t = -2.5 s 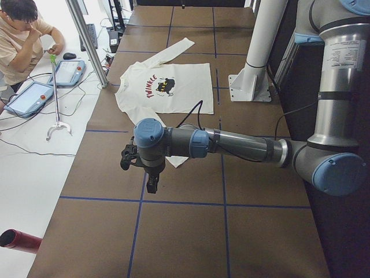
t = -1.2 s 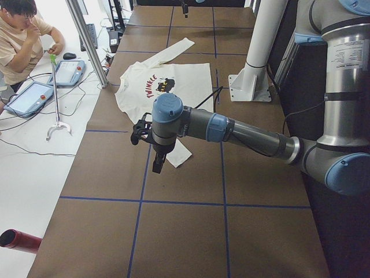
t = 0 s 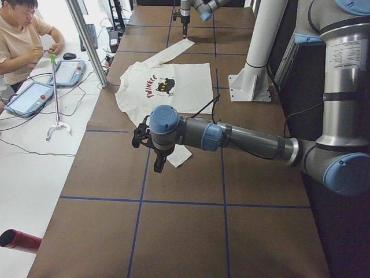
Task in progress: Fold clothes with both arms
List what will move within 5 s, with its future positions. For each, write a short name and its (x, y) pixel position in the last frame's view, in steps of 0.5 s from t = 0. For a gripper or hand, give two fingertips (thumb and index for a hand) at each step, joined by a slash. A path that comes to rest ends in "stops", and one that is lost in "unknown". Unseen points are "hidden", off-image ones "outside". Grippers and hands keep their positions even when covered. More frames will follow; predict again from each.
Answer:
human hand on the left: (41, 50)/(45, 51) (40, 53)/(43, 54) (40, 56)/(42, 58) (40, 58)/(42, 61) (40, 58)/(43, 62) (39, 56)/(42, 60) (30, 40)/(32, 40) (22, 24)/(22, 20) (18, 14)/(18, 8) (25, 15)/(28, 12) (32, 17)/(39, 16)
robot's left gripper: (160, 168)/(168, 149) (160, 168)/(168, 148) (159, 167)/(167, 148) (159, 166)/(167, 147) (159, 166)/(167, 146) (157, 163)/(165, 144) (155, 162)/(164, 143) (155, 162)/(164, 143) (160, 157)/(166, 138) (167, 158)/(169, 142) (174, 166)/(175, 155)
robot's right gripper: (185, 39)/(185, 35) (185, 39)/(186, 37) (185, 40)/(186, 37) (185, 39)/(185, 39) (176, 38)/(176, 38) (164, 50)/(164, 50) (157, 82)/(157, 82) (160, 99)/(160, 99) (154, 101)/(158, 98) (151, 81)/(157, 79) (154, 62)/(160, 61)

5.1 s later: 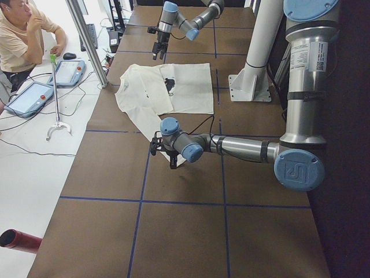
cream long-sleeve shirt: (162, 96) (162, 96) (162, 96) (162, 96) (162, 91) (163, 89) stops
human hand on the left: (34, 17)/(40, 17) (36, 17)/(42, 17) (38, 18)/(44, 18) (40, 19)/(46, 19) (40, 19)/(48, 19) (40, 19)/(48, 19) (40, 18)/(47, 20) (39, 17)/(46, 20) (44, 19)/(51, 23) (49, 22)/(57, 25) (58, 37)/(65, 40)
human hand on the right: (53, 49)/(50, 53) (54, 49)/(51, 53) (54, 49)/(51, 53) (54, 49)/(52, 53) (53, 50)/(49, 51) (53, 49)/(49, 52) (54, 47)/(52, 51) (56, 45)/(54, 50) (57, 43)/(55, 48) (58, 41)/(56, 46) (63, 41)/(65, 45)
robot's left gripper: (175, 167)/(176, 156) (178, 168)/(179, 158) (178, 164)/(179, 160) (179, 143)/(179, 143) (173, 80)/(173, 80) (167, 56)/(167, 55) (163, 57)/(162, 57) (165, 59)/(164, 51) (174, 71)/(173, 63) (182, 83)/(182, 75) (183, 87)/(182, 78)
robot's right gripper: (154, 61)/(161, 60) (156, 57)/(162, 56) (158, 54)/(164, 53) (160, 48)/(166, 48) (165, 30)/(168, 29) (168, 21)/(171, 19) (170, 20)/(172, 19) (171, 22)/(174, 21) (181, 42)/(185, 40) (201, 61)/(205, 58) (207, 65)/(210, 61)

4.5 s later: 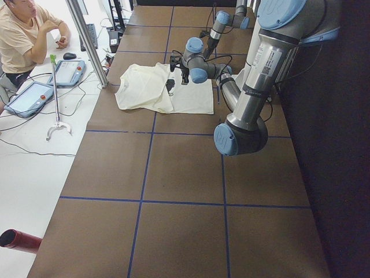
human hand on the left: (49, 22)/(57, 25) (59, 38)/(65, 41) (65, 42)/(71, 41) (67, 43)/(72, 43) (68, 43)/(73, 45) (67, 42)/(72, 45) (67, 43)/(72, 45) (66, 43)/(72, 45) (66, 43)/(71, 44) (65, 42)/(71, 43) (54, 28)/(59, 26)
human hand on the right: (58, 41)/(56, 46) (64, 41)/(66, 45) (64, 37)/(70, 40) (64, 38)/(70, 41) (65, 40)/(69, 43) (64, 39)/(68, 43) (64, 39)/(68, 42) (64, 38)/(69, 42) (64, 38)/(69, 41) (64, 38)/(69, 41) (64, 40)/(68, 44)
robot's left gripper: (183, 84)/(183, 76) (182, 87)/(182, 78) (182, 87)/(181, 79) (181, 89)/(181, 81) (196, 100)/(193, 92) (212, 109)/(208, 102) (214, 114)/(211, 107) (214, 115)/(211, 110) (214, 115)/(211, 111) (213, 115)/(212, 113) (213, 111)/(213, 111)

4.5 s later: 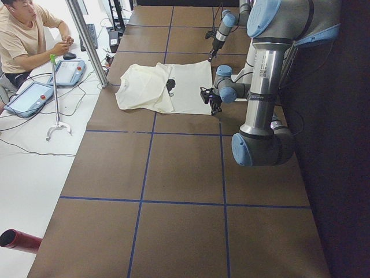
cream long-sleeve shirt: (165, 87) (167, 86) (169, 85) (172, 84) (175, 83) (170, 84) (164, 85) (159, 86) stops
human hand on the left: (65, 42)/(71, 43) (54, 27)/(58, 25) (46, 17)/(50, 13) (46, 16)/(50, 13) (46, 16)/(51, 13) (52, 23)/(57, 22) (58, 32)/(63, 33) (64, 40)/(70, 43) (65, 42)/(71, 45) stops
robot's left gripper: (213, 115)/(212, 113) (213, 111)/(213, 110) (216, 99)/(216, 98) (224, 89)/(224, 89) (209, 86)/(209, 86) (171, 90)/(170, 90) (148, 99)/(148, 99) (143, 107)/(143, 106) (142, 108)/(142, 108) (143, 107)/(141, 102) (147, 96)/(145, 89)
robot's right gripper: (209, 61)/(209, 61) (209, 61)/(209, 61) (217, 57)/(217, 57) (221, 52)/(222, 52) (206, 52)/(206, 52) (175, 55)/(175, 55) (153, 58)/(153, 58) (147, 59)/(147, 59) (147, 60)/(147, 60) (151, 60)/(154, 58) (170, 61)/(174, 58)

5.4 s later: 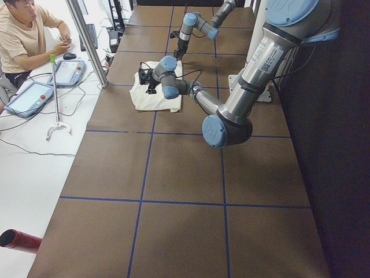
cream long-sleeve shirt: (158, 86) (161, 86) (164, 85) (166, 85) (180, 80) (194, 76) (194, 76) (194, 76) (192, 78) (187, 81) (182, 85)
robot's left gripper: (147, 93)/(146, 85) (147, 92)/(145, 84) (143, 91)/(141, 83) (146, 88)/(145, 80) (154, 89)/(151, 80) (170, 92)/(167, 82) (191, 99)/(186, 91) (195, 101)/(190, 94) (193, 103)/(189, 97) (187, 100)/(186, 99) (163, 101)/(163, 100)
robot's right gripper: (175, 62)/(180, 59) (178, 63)/(182, 61) (181, 63)/(182, 63) (197, 59)/(197, 59) (230, 58)/(230, 58) (226, 55)/(228, 52) (207, 48)/(211, 46) (202, 49)/(207, 47) (201, 50)/(206, 48) (200, 50)/(205, 48) (195, 48)/(200, 47)

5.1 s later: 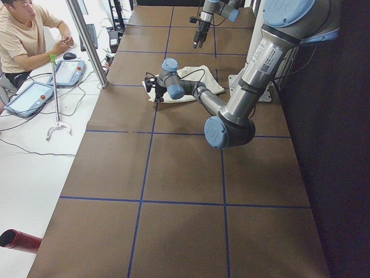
cream long-sleeve shirt: (182, 86) (176, 88) (174, 89) (174, 89) (174, 89) (174, 89) (174, 88) (174, 88) (175, 88) (177, 87) (179, 86)
robot's left gripper: (158, 101)/(158, 100) (140, 101)/(140, 100) (148, 94)/(147, 85) (157, 92)/(155, 80) (158, 92)/(155, 80) (158, 92)/(155, 80) (158, 93)/(155, 81) (159, 95)/(157, 83) (165, 93)/(162, 82) (196, 97)/(191, 87) (210, 102)/(206, 94)
robot's right gripper: (195, 48)/(200, 48) (192, 51)/(197, 51) (195, 60)/(199, 58) (201, 73)/(206, 69) (202, 76)/(206, 72) (203, 76)/(205, 73) (203, 76)/(205, 74) (203, 76)/(204, 75) (204, 72)/(204, 72) (208, 69)/(208, 69) (210, 69)/(210, 69)

